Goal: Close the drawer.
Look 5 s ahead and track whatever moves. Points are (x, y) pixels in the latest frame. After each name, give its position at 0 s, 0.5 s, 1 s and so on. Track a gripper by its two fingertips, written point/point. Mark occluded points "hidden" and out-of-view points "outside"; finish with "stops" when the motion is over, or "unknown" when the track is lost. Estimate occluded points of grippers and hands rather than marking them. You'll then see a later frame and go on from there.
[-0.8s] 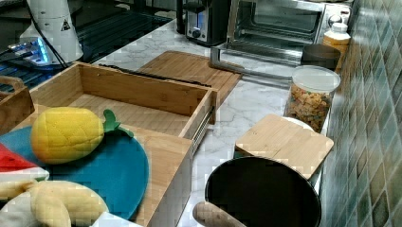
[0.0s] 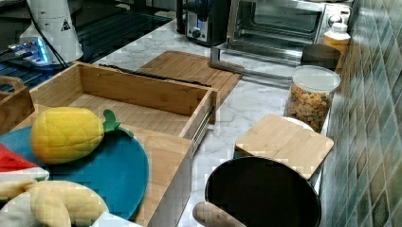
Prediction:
wooden drawer with black handle: (121, 109) (121, 109) (121, 109) (121, 109) (121, 109) (121, 109) (117, 113) (109, 121) (83, 147) (69, 162) (68, 162)
black robot gripper: (203, 18)/(206, 16) (197, 28)/(200, 27) (191, 39)/(194, 37) (184, 50)/(188, 49) (176, 64)/(180, 63) (168, 79)/(171, 77) (158, 84)/(161, 82) (147, 90)/(150, 89) (126, 112)/(130, 110) (114, 125)/(118, 122) (114, 125)/(118, 123)

